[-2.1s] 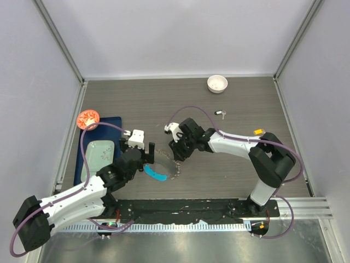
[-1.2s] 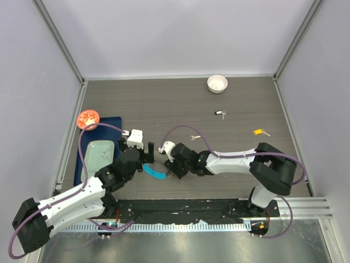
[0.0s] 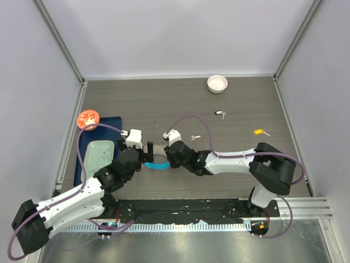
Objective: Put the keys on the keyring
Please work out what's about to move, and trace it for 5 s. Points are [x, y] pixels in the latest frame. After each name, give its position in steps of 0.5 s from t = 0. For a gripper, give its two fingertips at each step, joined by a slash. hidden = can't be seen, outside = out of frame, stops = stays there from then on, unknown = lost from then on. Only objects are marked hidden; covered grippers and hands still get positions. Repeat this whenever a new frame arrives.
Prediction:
large keyring with blue handle: [159, 156] [159, 156] [159, 156] [166, 156] [177, 152] [177, 162] [178, 166] [179, 165] [180, 164] [179, 161] [178, 160]
robot's left gripper: [133, 143]/[152, 146] [133, 143]/[152, 146] [134, 143]/[152, 146] [142, 141]/[158, 148] [157, 138]/[171, 150] [170, 140]/[177, 151] [175, 146]/[178, 154] [179, 150]/[179, 152] [180, 152]/[180, 152] [177, 149]/[177, 149] [176, 150]/[176, 150]
robot's right gripper: [169, 158]/[174, 156] [173, 158]/[175, 157] [175, 156]/[175, 155] [170, 145]/[170, 145] [177, 139]/[178, 139] [180, 145]/[180, 144] [179, 150]/[179, 150] [180, 151]/[180, 150] [180, 151]/[180, 150] [182, 149]/[183, 142] [180, 149]/[181, 145]

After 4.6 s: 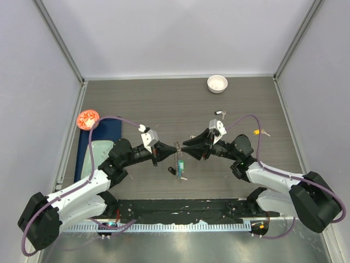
robot's left gripper: [177, 149]/[177, 149] [176, 150]/[176, 150] [177, 151]/[177, 151] [177, 149]/[178, 152] [178, 151]/[178, 151] [175, 148]/[175, 148] [166, 144]/[166, 144] stops
robot's right gripper: [182, 149]/[183, 143] [180, 149]/[181, 145] [180, 149]/[180, 148] [179, 150]/[180, 150] [180, 150]/[180, 150] [180, 144]/[187, 131] [192, 134]/[204, 128] [192, 137]/[197, 133] [190, 139]/[194, 137] stops

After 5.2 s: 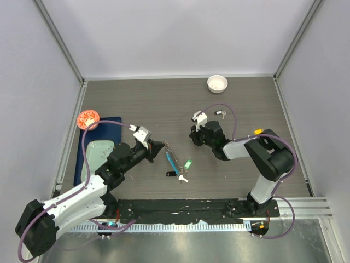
plain silver key: [194, 138] [194, 138] [194, 137] [188, 135] [183, 144] [181, 152] [180, 151] stops
robot's left gripper: [164, 143]/[164, 143] [164, 143]/[164, 143] [164, 143]/[164, 143] [169, 145]/[169, 145] [172, 145]/[172, 145] [170, 149]/[170, 149] [173, 149]/[173, 149] stops
robot's right gripper: [190, 136]/[192, 134] [190, 136]/[192, 135] [191, 136]/[191, 135] [187, 133]/[188, 133] [183, 142]/[183, 142] [181, 151]/[181, 151] stops

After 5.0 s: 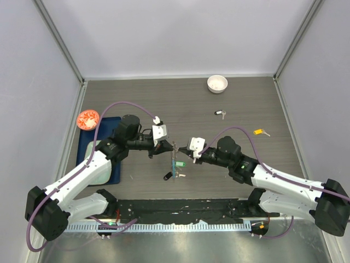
robot's left gripper: [173, 149]/[173, 149] [173, 149]/[173, 149] [174, 152]/[174, 152] [174, 152]/[174, 152] [174, 148]/[174, 148] [174, 147]/[174, 147] [174, 146]/[174, 146] [169, 141]/[172, 146] [164, 137]/[169, 145] [172, 136]/[173, 147] [174, 146]/[174, 152]

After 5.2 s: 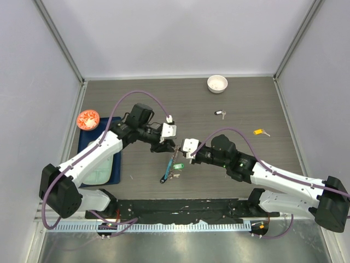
robot's left gripper: [175, 147]/[175, 151] [175, 149]/[175, 149] [172, 148]/[172, 148] [171, 145]/[171, 145] [168, 139]/[170, 146] [170, 134]/[172, 145] [172, 143]/[172, 152] [175, 145]/[175, 150] [172, 149]/[172, 149] [171, 143]/[171, 143] [173, 139]/[173, 139]

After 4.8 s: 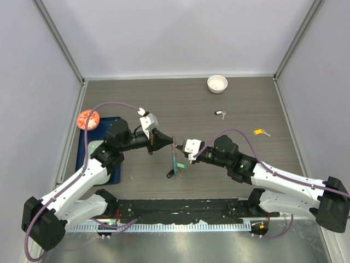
large keyring with blue handle: [174, 156] [173, 157] [174, 158] [174, 157] [167, 137] [159, 112] [175, 125] [179, 126] stops
plain silver key: [177, 147] [177, 147] hidden hidden hidden hidden [186, 138] [189, 141] stops
robot's left gripper: [173, 140]/[173, 140] [171, 140]/[171, 141] [166, 134]/[171, 143] [159, 129]/[168, 142] [135, 124]/[153, 135] [114, 124]/[135, 129] [113, 125]/[135, 130] [112, 125]/[134, 129] [106, 126]/[128, 126] [85, 130]/[108, 127] [79, 135]/[102, 131]
robot's right gripper: [177, 147]/[177, 147] [177, 146]/[177, 146] [178, 147]/[178, 146] [179, 145]/[179, 144] [168, 115]/[168, 115] [166, 103]/[166, 103] [188, 133]/[188, 133] [199, 136]/[204, 132] [223, 120]/[242, 122] [262, 119]/[282, 128] [265, 128]/[287, 135]

